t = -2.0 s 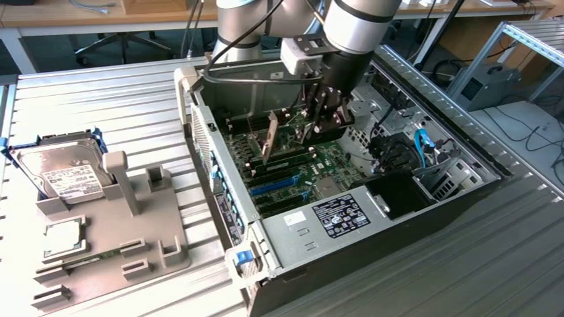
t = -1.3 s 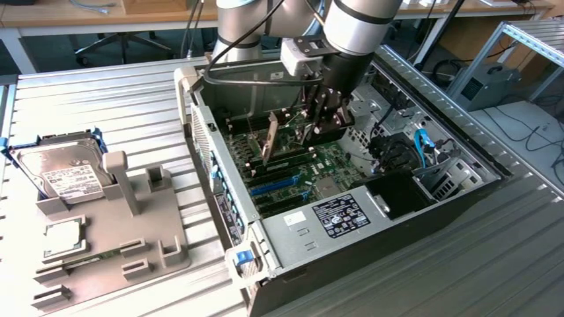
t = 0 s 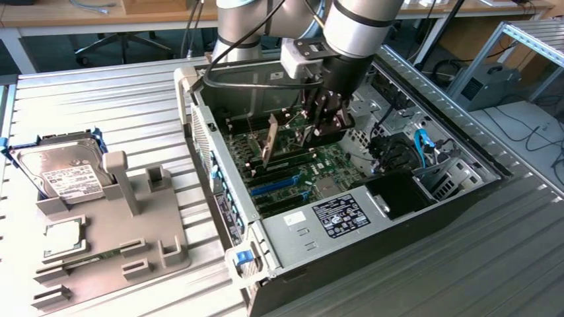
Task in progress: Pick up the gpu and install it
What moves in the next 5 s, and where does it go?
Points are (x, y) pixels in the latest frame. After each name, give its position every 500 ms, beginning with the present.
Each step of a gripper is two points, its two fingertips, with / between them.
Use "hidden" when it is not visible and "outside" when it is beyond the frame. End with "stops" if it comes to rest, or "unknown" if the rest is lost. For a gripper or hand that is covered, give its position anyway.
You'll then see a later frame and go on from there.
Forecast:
graphics card with metal bracket: (306, 136) (306, 137) (306, 137) (305, 138) (305, 139) (304, 141) (304, 142) (303, 144) (301, 145) (299, 146) (296, 148)
gripper: (308, 132)/(313, 139) (308, 132)/(313, 140) (308, 133)/(312, 140) (308, 134)/(312, 141) (308, 135)/(312, 143) (307, 136)/(312, 144) (307, 138)/(311, 145) (306, 139)/(311, 146) (304, 140)/(309, 147) (302, 141)/(307, 148) (300, 142)/(304, 149)

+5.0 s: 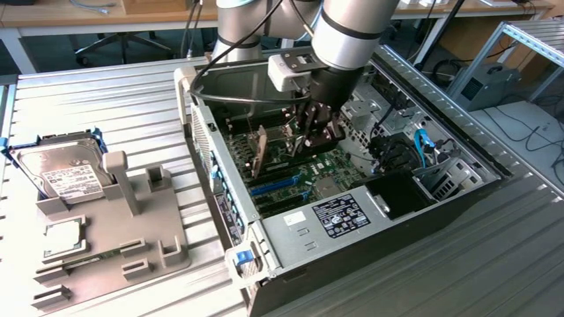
graphics card with metal bracket: (296, 148) (295, 149) (294, 151) (293, 152) (292, 154) (292, 155) (292, 156) (292, 157) (292, 158) stops
gripper: (300, 142)/(304, 149) (298, 143)/(302, 150) (297, 144)/(301, 151) (295, 145)/(300, 153) (296, 147)/(300, 155) (296, 149)/(301, 157) (297, 150)/(301, 158) (296, 151)/(301, 159) (296, 152)/(301, 160) stops

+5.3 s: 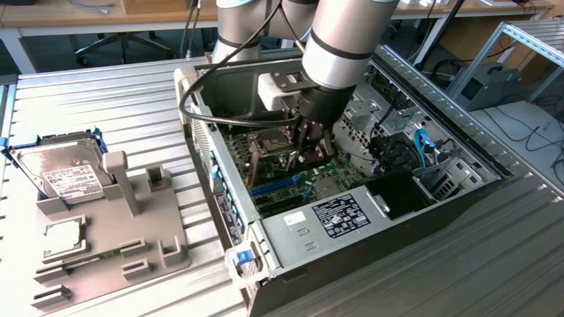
graphics card with metal bracket: (289, 163) (286, 164) (284, 165) (281, 167) (278, 168) (276, 169) (275, 171) (274, 172) (273, 173) stops
gripper: (294, 157)/(298, 165) (291, 157)/(295, 165) (289, 159)/(293, 166) (286, 160)/(290, 168) (283, 161)/(287, 169) (281, 162)/(285, 170) (278, 163)/(282, 171) (275, 166)/(279, 174) (274, 168)/(277, 176) stops

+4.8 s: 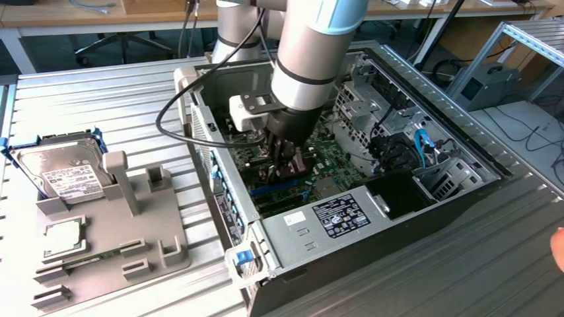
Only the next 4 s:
gripper: (273, 170)/(277, 178) (273, 172)/(276, 180) (273, 173)/(276, 180) (272, 174)/(276, 181) (272, 172)/(277, 183) (271, 170)/(277, 184) (271, 166)/(277, 180) (271, 162)/(277, 175) (270, 157)/(276, 170)

